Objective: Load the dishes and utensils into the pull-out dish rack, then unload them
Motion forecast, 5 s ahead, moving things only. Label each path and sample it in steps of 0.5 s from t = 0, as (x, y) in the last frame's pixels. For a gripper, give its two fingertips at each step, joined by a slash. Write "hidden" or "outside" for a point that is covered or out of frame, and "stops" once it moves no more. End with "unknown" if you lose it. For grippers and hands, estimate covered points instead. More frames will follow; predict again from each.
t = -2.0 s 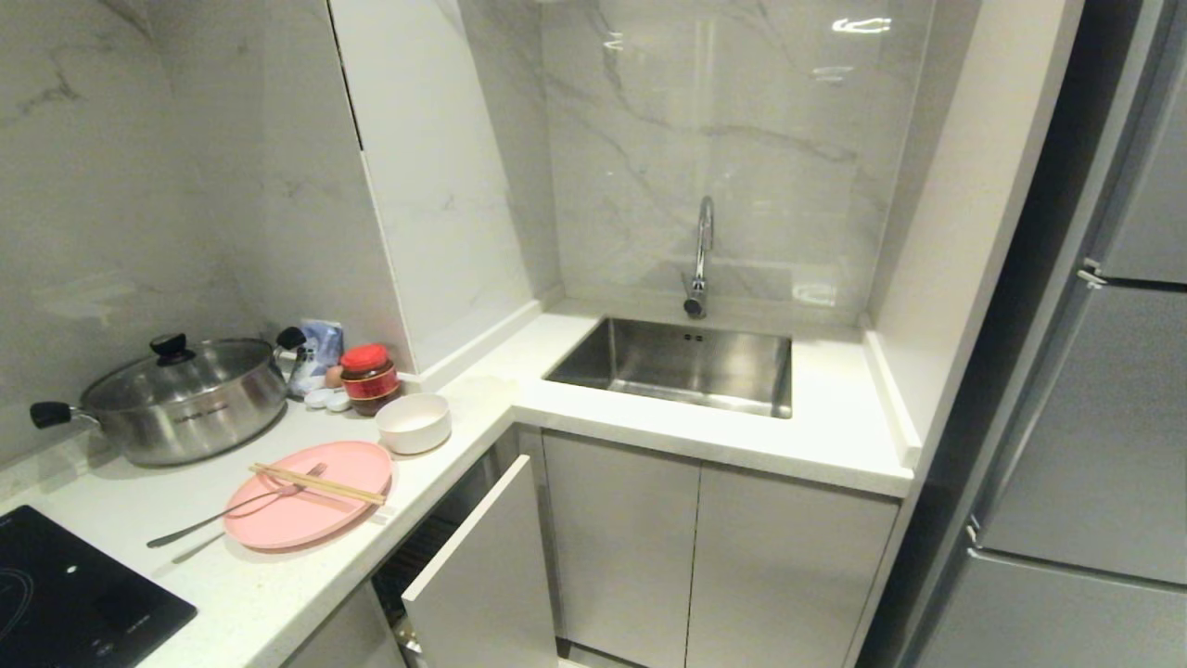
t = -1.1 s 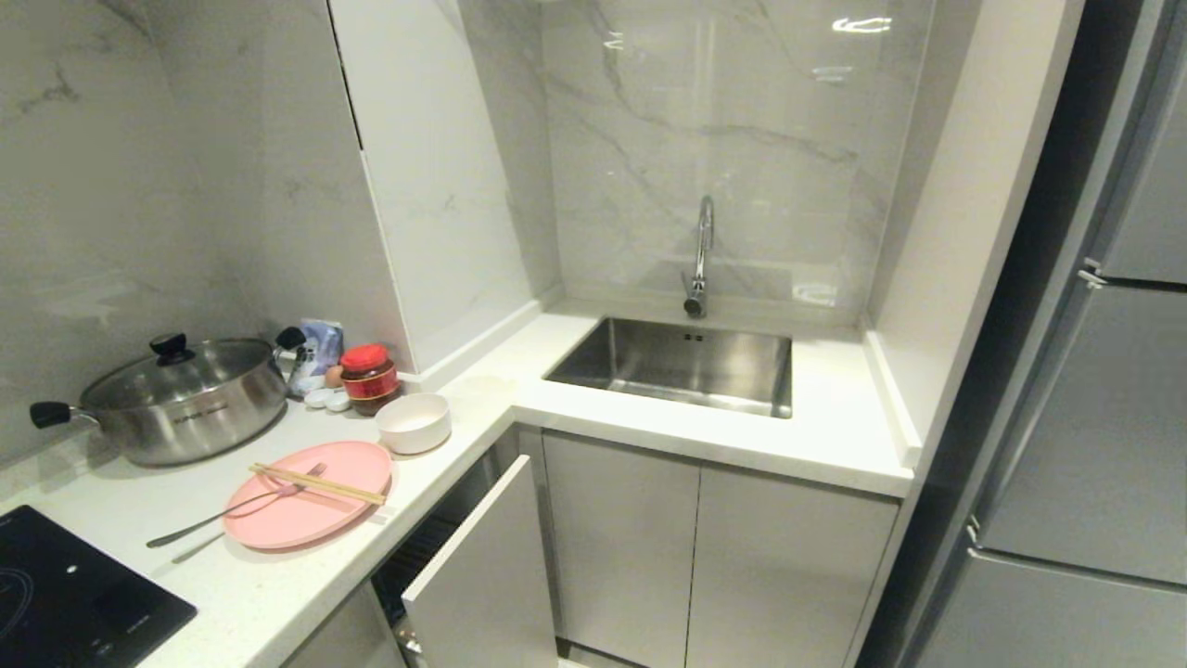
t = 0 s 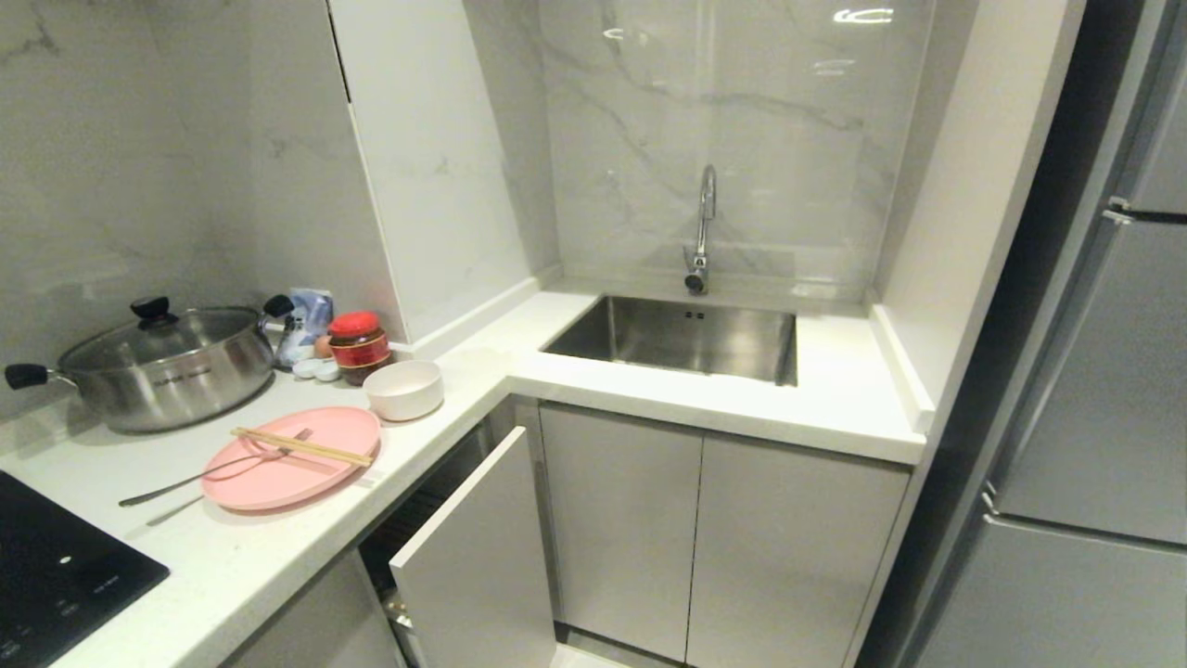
pull-out wire dish rack with grey front: (456, 566) (450, 544) (443, 527) stops
pair of wooden chopsticks: (302, 447) (284, 398) (265, 356) (265, 353) (265, 353) (265, 353) (265, 353) (265, 353) (265, 353) (265, 353) hidden
robot's left gripper: outside outside outside outside outside outside outside (310, 224)/(312, 224) (404, 315)/(406, 315) (425, 356)/(427, 356) (429, 380)/(430, 380)

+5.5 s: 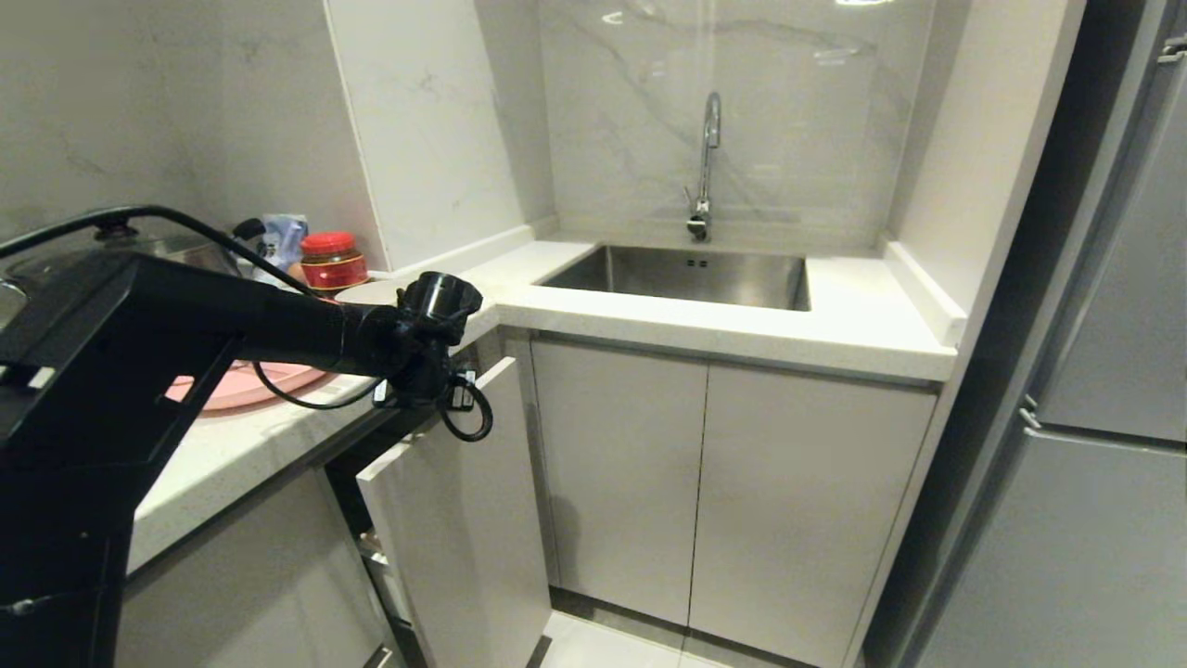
pull-out wire dish rack with grey front: (443, 525) (453, 528) (470, 535) (487, 542) (499, 546) (518, 551) (535, 556) (548, 560) stops
robot's left gripper: (428, 401)/(430, 402) (438, 422)/(439, 422) (460, 426)/(461, 426) (505, 448)/(506, 448) (532, 459)/(533, 459) (569, 474)/(570, 474) (603, 491)/(604, 491) (626, 515)/(627, 514) (625, 513)/(627, 513) (546, 390)/(547, 390) (374, 224)/(375, 223)

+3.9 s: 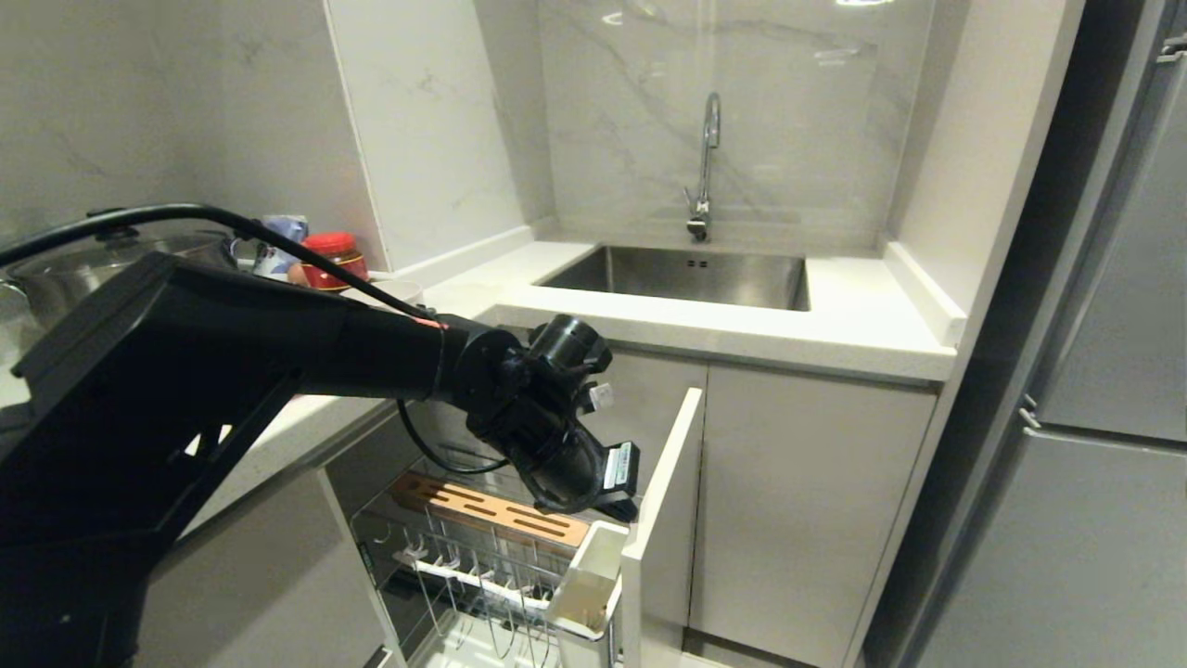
pull-out wire dish rack with grey front: (555, 562) (555, 562) (555, 562) (555, 562) (555, 562) (555, 562) (551, 559) (545, 553) (539, 547) (532, 535) (523, 521)
pair of wooden chopsticks: hidden hidden hidden (265, 353) (265, 353) (265, 353) (252, 347) (227, 337) (201, 327) (148, 321) (83, 316)
robot's left gripper: (628, 516)/(629, 516) (574, 433)/(575, 433) (437, 265)/(438, 264) (38, 134)/(39, 133) outside outside outside stops

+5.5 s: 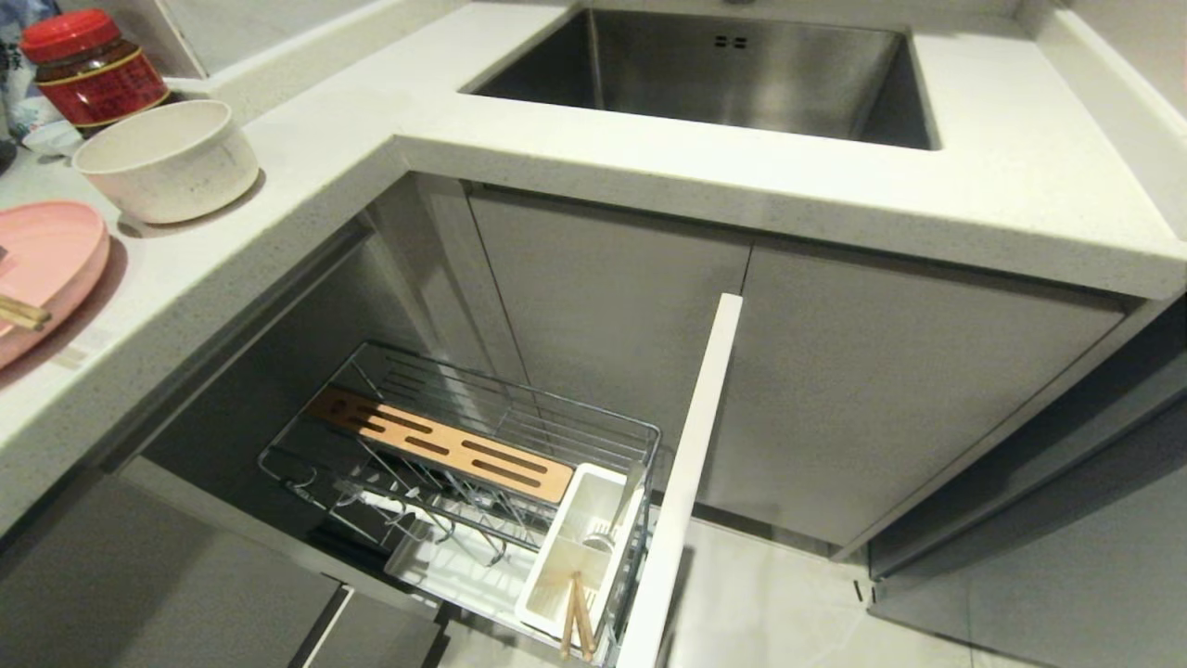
pull-out wire dish rack with grey front: (514, 507) (506, 497) (498, 487) stops

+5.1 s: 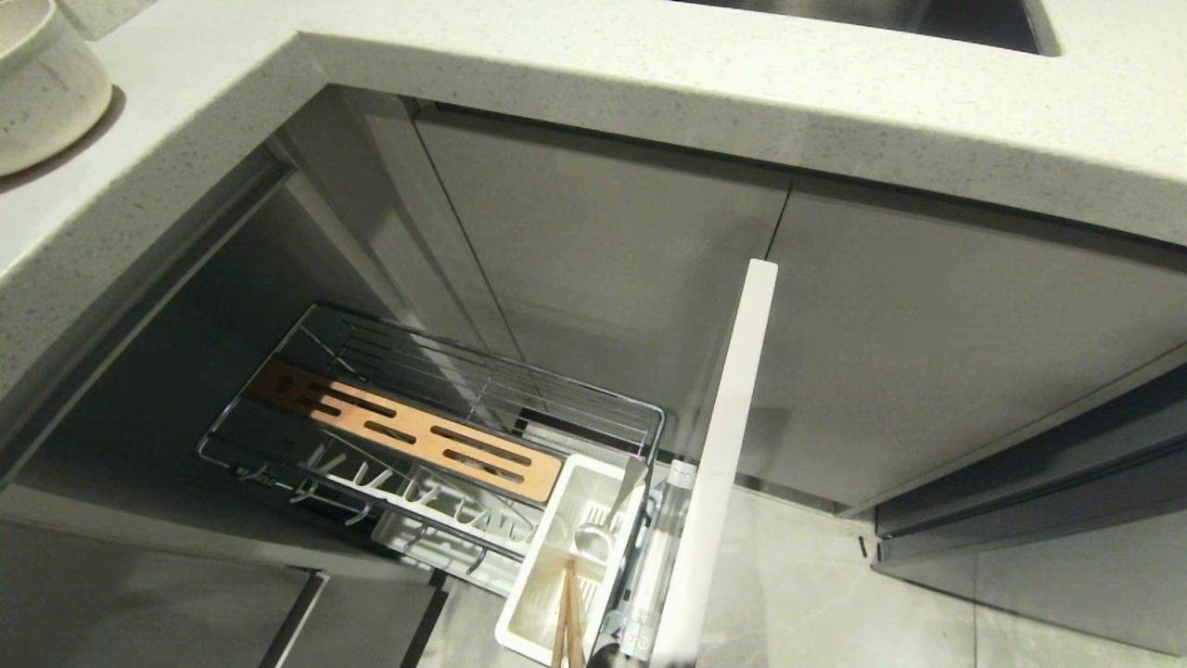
pair of wooden chopsticks: hidden hidden hidden hidden hidden hidden (178, 347) (236, 478) (327, 577) (389, 624) (439, 646)
robot's left gripper: outside outside outside outside outside outside (14, 453)/(9, 459) (170, 559)/(171, 572) (277, 639)/(285, 651) outside outside

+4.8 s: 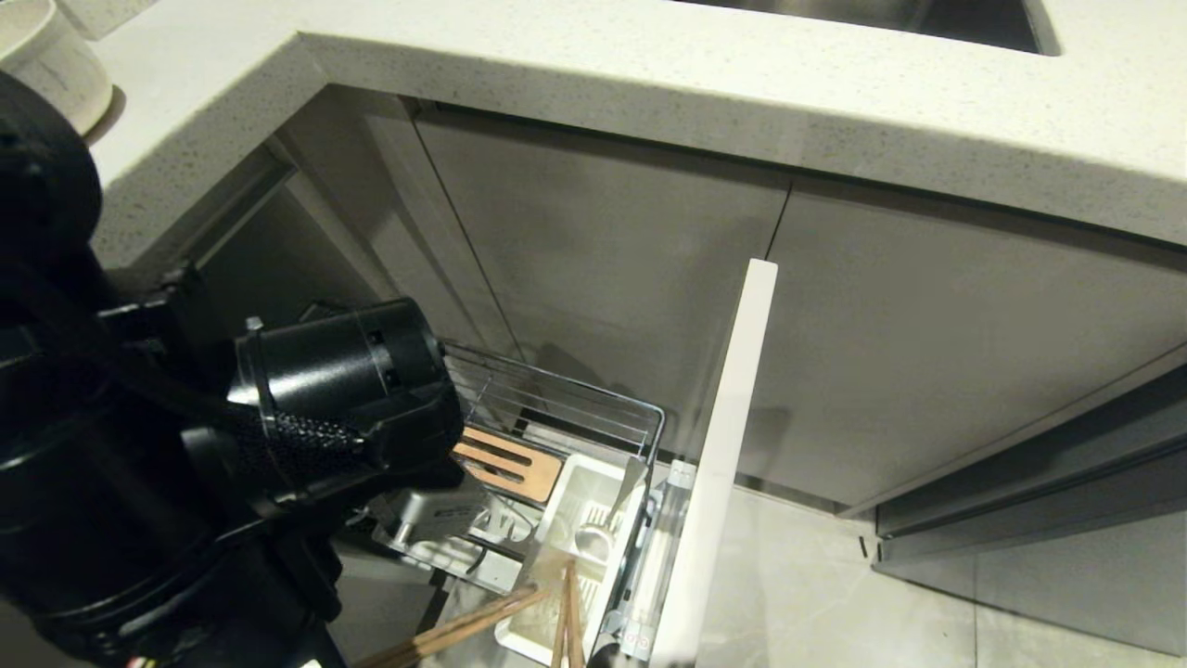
pair of wooden chopsticks: (419, 646) (468, 646) (510, 642) (540, 633) (543, 629) (537, 626) stops
robot's left gripper: outside outside outside outside outside outside (476, 641)/outside (431, 576)/(512, 664) (327, 437)/(375, 463) (164, 134)/(166, 134) outside

